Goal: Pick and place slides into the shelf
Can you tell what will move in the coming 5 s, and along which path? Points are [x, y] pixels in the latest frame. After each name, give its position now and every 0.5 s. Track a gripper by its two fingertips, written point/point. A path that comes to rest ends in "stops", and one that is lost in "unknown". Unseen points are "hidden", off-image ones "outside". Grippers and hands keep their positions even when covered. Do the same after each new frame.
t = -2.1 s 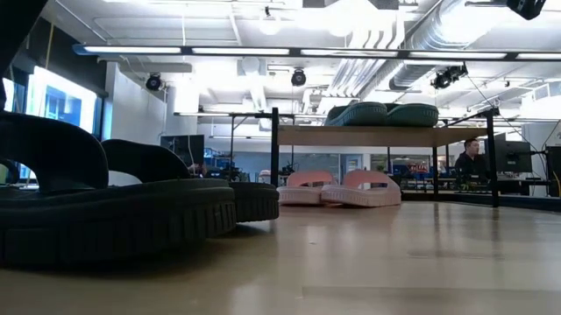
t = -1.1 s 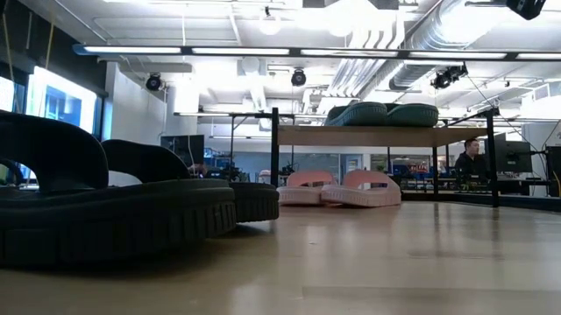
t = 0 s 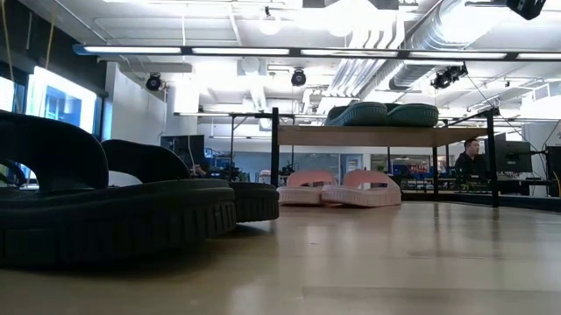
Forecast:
black slide sandal: [98, 201] [98, 201] [98, 201] [98, 201] [98, 201] [79, 199] [61, 197] [46, 192] [48, 177] [70, 134] [114, 61]
black slide sandal: [182, 188] [182, 188] [182, 188] [182, 188] [182, 188] [179, 189] [175, 190] [172, 191] [172, 191] [180, 191] [196, 192]
robot's left gripper: outside outside [63, 35]/[64, 35] [45, 42]/[45, 41] [32, 70]/[54, 51] outside outside outside outside [27, 113]/[27, 114] outside

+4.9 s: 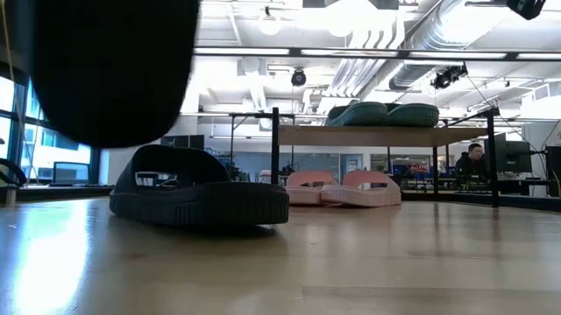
black slide sandal: [114, 61] hidden hidden [501, 2] [451, 56] [419, 124] [421, 164] [420, 168] [415, 183] [415, 186] [415, 190]
robot's left gripper: [94, 11]/[94, 11] outside outside outside [434, 46]/[434, 46] [417, 118]/[417, 118] [424, 147]/[424, 147] [418, 153]/[418, 153] [418, 161]/[419, 162] [417, 162]/[419, 164] [422, 163]/[425, 169]

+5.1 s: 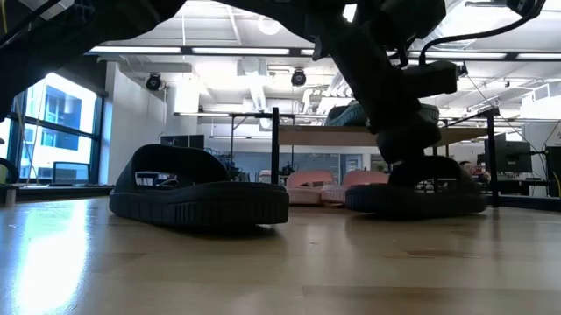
robot's left gripper: [419, 161]/[423, 169] [414, 156]/[420, 169] [412, 159]/[420, 173] [409, 164]/[416, 178] [401, 162]/[410, 173] [391, 165]/[400, 174] [385, 169]/[395, 175] [384, 134]/[397, 130] [377, 97]/[387, 84] [346, 65]/[352, 44] [283, 36]/[288, 21]

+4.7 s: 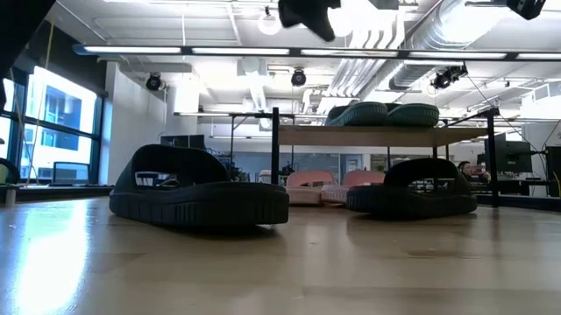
robot's left gripper: [329, 44]/[333, 18] [259, 35]/[265, 24] [252, 20]/[256, 3] outside [195, 34]/[198, 14] [176, 98]/[179, 89] [181, 114]/[184, 106] [190, 121]/[192, 111] [187, 138]/[186, 131] [183, 153]/[181, 151] [178, 175]/[176, 178]

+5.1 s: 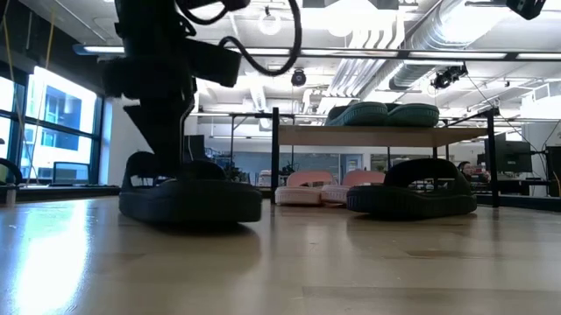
black slide sandal: [188, 193] [178, 192] [168, 191] [161, 190] [162, 188] hidden hidden hidden [515, 10] [495, 101] [478, 181]
robot's left gripper: [180, 172]/[178, 176] [183, 147]/[182, 156] [184, 159]/[179, 170] [187, 161]/[183, 173] [186, 167]/[185, 170] [197, 159]/[197, 159] [285, 43]/[285, 43] outside outside [503, 89]/[503, 89] [489, 154]/[489, 154]

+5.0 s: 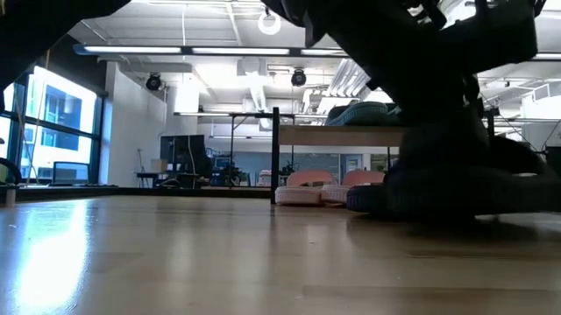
black slide sandal: [478, 181] [478, 191] [482, 198] [489, 200] stops
robot's left gripper: [489, 154]/[489, 154] [491, 157]/[492, 162] [504, 146]/[508, 161] [499, 153]/[503, 177] [471, 144]/[475, 170] [447, 27]/[471, 13] outside outside outside outside outside

